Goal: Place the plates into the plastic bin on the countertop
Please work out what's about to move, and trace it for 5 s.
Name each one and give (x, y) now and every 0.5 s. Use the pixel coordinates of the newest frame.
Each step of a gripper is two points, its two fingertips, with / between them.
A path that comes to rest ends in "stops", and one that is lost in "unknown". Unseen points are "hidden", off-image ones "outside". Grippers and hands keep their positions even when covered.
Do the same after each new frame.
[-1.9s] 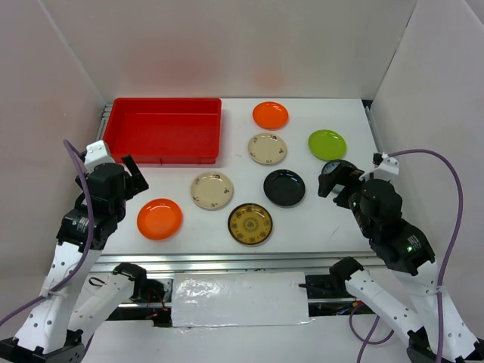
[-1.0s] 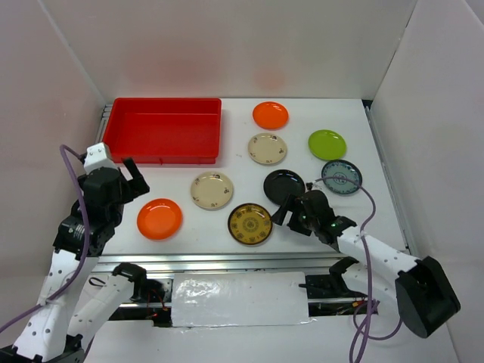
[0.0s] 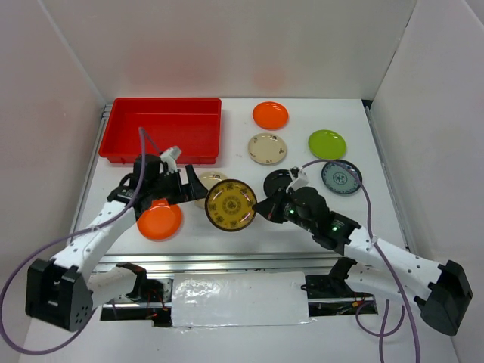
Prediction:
yellow patterned plate: (231, 205) (240, 204) (237, 202) (235, 195) (188, 109) (179, 120) (176, 129) stops
black plate: (284, 188) (284, 188) (284, 188) (284, 188) (284, 188) (284, 188) (284, 187) (280, 184) (268, 182) (261, 181) (197, 133)
robot's left gripper: (193, 197)/(210, 193) (195, 191)/(212, 188) (202, 194)/(217, 190) (222, 193)/(222, 193) (173, 107)/(173, 107) (167, 128)/(167, 128) (152, 142)/(165, 126) (151, 129)/(171, 114) (221, 168)/(240, 164) (246, 172)/(250, 171) (192, 139)/(193, 138)
robot's right gripper: (254, 206)/(254, 206) (264, 206)/(264, 206) (260, 204)/(260, 204) (247, 198)/(264, 203) (272, 182)/(289, 191) (291, 186)/(308, 199) (295, 197)/(312, 212) (297, 194)/(298, 196) (285, 187)/(285, 187) (279, 186)/(279, 186) (262, 184)/(278, 194)

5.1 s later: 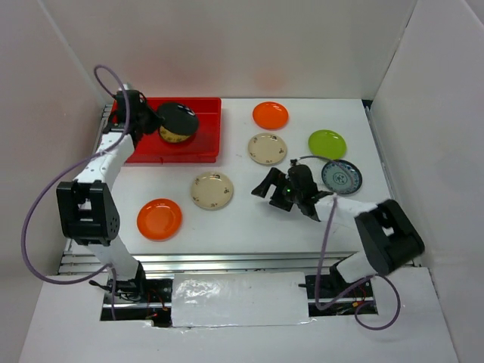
black plate: (178, 119) (168, 124) (175, 126) stops
beige floral plate: (212, 190) (212, 190) (212, 190) (212, 190) (219, 196) (225, 179) (233, 178) (187, 129) (178, 124) stops
robot's left gripper: (164, 121)/(166, 120) (155, 127)/(155, 126) (159, 130)/(165, 123) (150, 138)/(166, 123) (170, 158)/(192, 147) (202, 173)/(223, 169) (217, 170)/(217, 170) (162, 117)/(162, 117) (156, 130)/(170, 116) (154, 132)/(173, 117) (172, 153)/(194, 142)
robot's right gripper: (253, 191)/(270, 201) (223, 187)/(240, 195) (222, 184)/(238, 194) (229, 192)/(233, 195) (237, 199)/(237, 199) (247, 184)/(247, 184) (246, 180)/(262, 189) (271, 175)/(286, 186) (276, 176)/(292, 187) (275, 161)/(289, 175) (278, 160)/(278, 160)

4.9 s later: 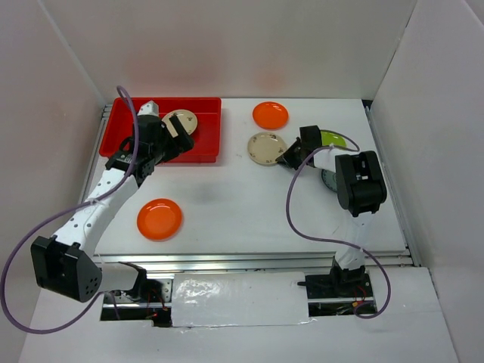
beige floral plate: (267, 148) (259, 153) (243, 165) (235, 161) (184, 122) (176, 120) (176, 123) stops
orange plate: (160, 219) (160, 219) (160, 219) (160, 219) (160, 219) (160, 219) (160, 219) (159, 219) (157, 219) (200, 176) (218, 169)
robot's left gripper: (170, 151)/(192, 140) (208, 161)/(225, 155) (222, 161)/(234, 157) (220, 156)/(220, 156) (152, 111)/(152, 111) (159, 129)/(170, 113) (135, 126)/(153, 110) (131, 147)/(153, 131) (130, 166)/(154, 154) (156, 165)/(178, 158) (197, 169)/(208, 166)
robot's right gripper: (278, 161)/(279, 162) (275, 163)/(275, 163) (260, 173)/(260, 173) (251, 166)/(264, 177) (263, 167)/(276, 178) (264, 171)/(278, 180) (215, 195)/(233, 200) (179, 209)/(193, 212) (173, 217)/(178, 219) (221, 189)/(221, 189) (239, 179)/(239, 179)

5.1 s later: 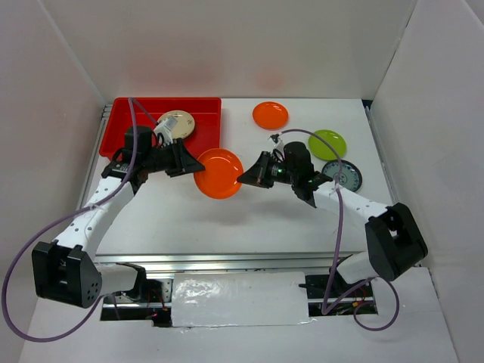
orange plate: (219, 173) (207, 132) (175, 109) (178, 122) (175, 124) (175, 124) (175, 124) hidden (175, 124) stops
blue patterned plate: (342, 177) (342, 177) (342, 177) (342, 177) (342, 177) (341, 176) (332, 170) (305, 159) (255, 158) (189, 119) (171, 106)
robot's left gripper: (201, 168)/(205, 167) (189, 133)/(189, 133) (161, 113)/(162, 112) (147, 126)/(162, 110) (170, 124)/(192, 113) (184, 144)/(207, 136) (185, 144)/(208, 137) (229, 149)/(244, 146) (249, 156)/(251, 156) (185, 127)/(185, 126) (163, 110)/(163, 109)
robot's right gripper: (238, 179)/(238, 179) (269, 170)/(281, 181) (288, 174)/(302, 183) (312, 166)/(326, 180) (343, 184)/(353, 206) (343, 189)/(345, 199) (343, 188)/(343, 188) (313, 171)/(313, 171) (277, 172)/(277, 172) (290, 156)/(301, 170) (296, 161)/(307, 175)

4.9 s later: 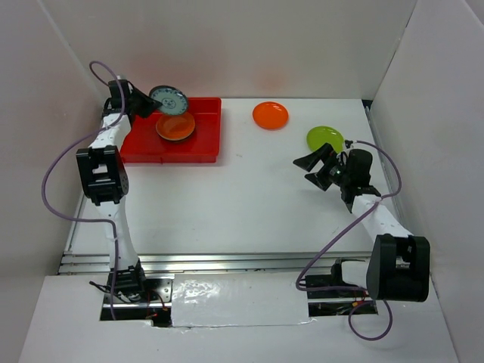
blue patterned plate: (169, 101) (175, 118) (175, 124) (175, 124) (175, 124) hidden hidden hidden hidden hidden (175, 124)
green plate: (325, 141) (325, 141) (325, 141) (325, 141) (324, 139) (296, 136) (253, 149) (250, 152) (253, 145) (238, 149) (185, 118)
robot's left gripper: (160, 104)/(160, 104) (160, 130)/(172, 115) (144, 121)/(162, 106) (173, 150)/(197, 142) (182, 152)/(207, 146) (205, 149)/(224, 145) (228, 151)/(237, 148) (224, 153)/(236, 149) (222, 152)/(235, 148) (223, 147)/(223, 147) (158, 110)/(158, 110)
robot's right gripper: (295, 161)/(306, 175) (295, 162)/(305, 176) (320, 158)/(330, 176) (331, 151)/(338, 168) (333, 151)/(334, 154) (314, 152)/(314, 152) (268, 159)/(268, 159) (268, 159)/(268, 159) (271, 155)/(271, 155) (254, 152)/(267, 163) (273, 158)/(285, 171)

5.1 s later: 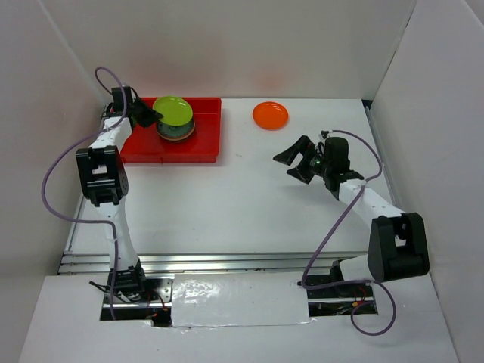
green plate: (172, 110) (174, 123) stops
orange plate: (270, 115) (270, 115) (270, 115) (270, 115) (269, 115) (266, 120) (235, 153) (225, 153) (188, 124) (169, 115) (173, 123)
robot's left gripper: (161, 115)/(161, 115) (152, 131)/(165, 115) (160, 136)/(180, 123) (174, 151)/(196, 141) (175, 150)/(197, 140) (192, 147)/(208, 138) (205, 148)/(218, 143) (208, 153)/(209, 153) (172, 130)/(172, 130) (157, 127)/(161, 123) (142, 123)/(159, 108)
robot's right gripper: (275, 157)/(288, 171) (276, 152)/(290, 165) (279, 137)/(290, 154) (278, 115)/(282, 133) (278, 127)/(278, 127) (278, 134)/(278, 134) (254, 161)/(254, 161) (246, 159)/(246, 159) (252, 158)/(264, 169) (260, 168)/(272, 178) (265, 168)/(281, 177)

